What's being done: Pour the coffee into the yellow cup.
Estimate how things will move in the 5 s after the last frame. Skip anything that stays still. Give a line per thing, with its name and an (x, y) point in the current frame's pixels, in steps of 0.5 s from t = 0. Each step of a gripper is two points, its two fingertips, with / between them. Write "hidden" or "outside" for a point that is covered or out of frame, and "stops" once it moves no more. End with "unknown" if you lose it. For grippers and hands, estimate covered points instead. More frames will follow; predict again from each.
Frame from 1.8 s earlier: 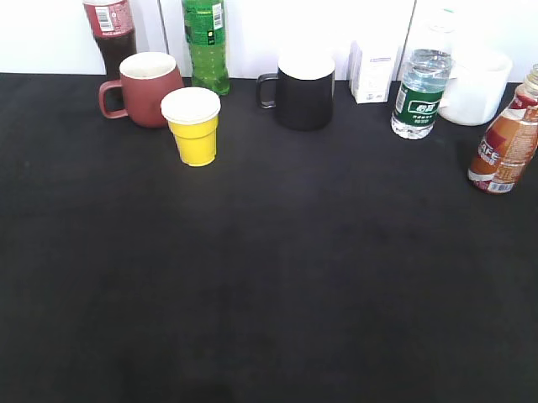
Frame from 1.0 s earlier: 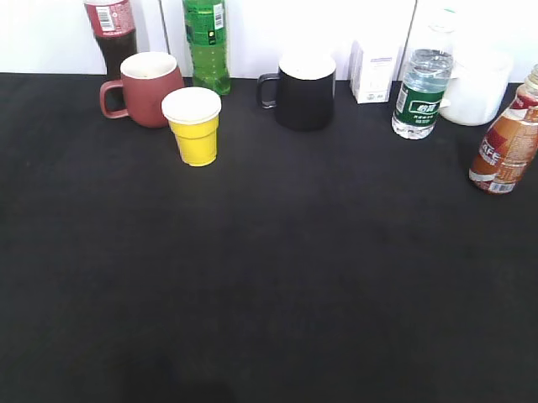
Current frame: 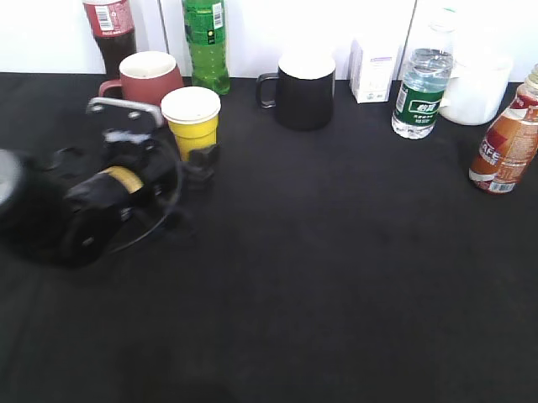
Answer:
yellow paper cup: (193, 126) (203, 126) (269, 132) (295, 138) (295, 139) (295, 139) (295, 139) (331, 149) (367, 158) (404, 168) (410, 171)
brown coffee bottle: (509, 136) (509, 136) (509, 136) (509, 136) (509, 136) (511, 136) (513, 135) (516, 115) (519, 94) (523, 74) (519, 73)
robot's left gripper: (170, 145)/(213, 153) (191, 138)/(219, 142) (311, 156)/(327, 180) (309, 155)/(328, 177) (309, 155)/(328, 177) (309, 155)/(328, 177) (309, 155)/(328, 177) (313, 158)/(331, 180) (392, 176)/(415, 208) (403, 181)/(430, 212) (415, 190)/(442, 222)
robot's right gripper: outside outside outside outside outside (494, 172)/outside (480, 147)/(522, 151) (476, 113)/(521, 104) (485, 87)/(528, 40) (484, 89)/(516, 36) (492, 87)/(516, 32)

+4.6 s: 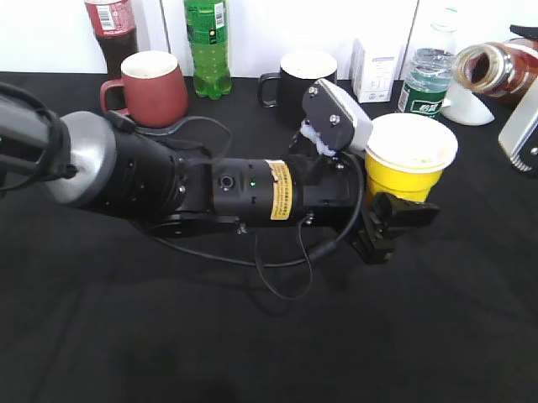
yellow paper cup: (406, 169) (410, 172) (414, 174) (418, 177) (418, 178) (421, 174) (367, 143) (298, 132) (229, 127) (179, 123) (179, 124)
brown coffee bottle: (522, 73) (519, 73) (515, 73) (512, 73) (510, 75) (511, 78) (513, 62) (514, 59) (514, 59) (515, 58) (519, 53)
robot's left gripper: (404, 182)/(431, 212) (415, 190)/(442, 222) (415, 190)/(442, 222) (415, 191)/(441, 223) (414, 191)/(441, 223) (415, 191)/(442, 223) (377, 164)/(401, 192) (288, 152)/(306, 175) (187, 124)/(209, 137) (185, 134)/(207, 144) (181, 136)/(210, 148)
robot's right gripper: (485, 89)/(516, 35) (493, 86)/(516, 32) (495, 86)/(515, 31) (495, 80)/(516, 25) (497, 79)/(514, 25) (493, 81)/(515, 26) (462, 79)/(508, 53) stops

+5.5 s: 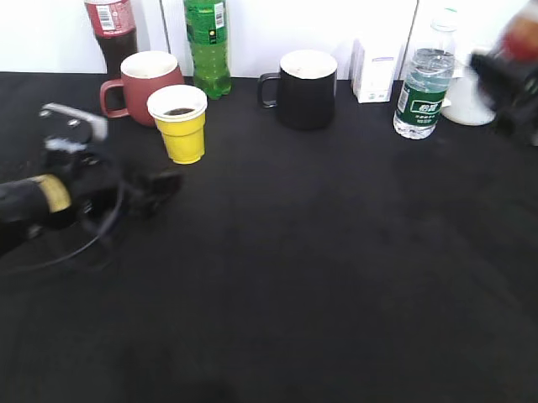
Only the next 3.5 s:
brown coffee bottle: (523, 49) (503, 97) (488, 127) stops
robot's left gripper: (142, 168)/(175, 179) (122, 101)/(158, 122) (123, 104)/(158, 125) (91, 150)/(136, 150) outside outside stops
robot's right gripper: (477, 61)/(525, 42) (455, 148)/(494, 145) (457, 172)/(504, 170) (530, 141)/outside outside outside stops

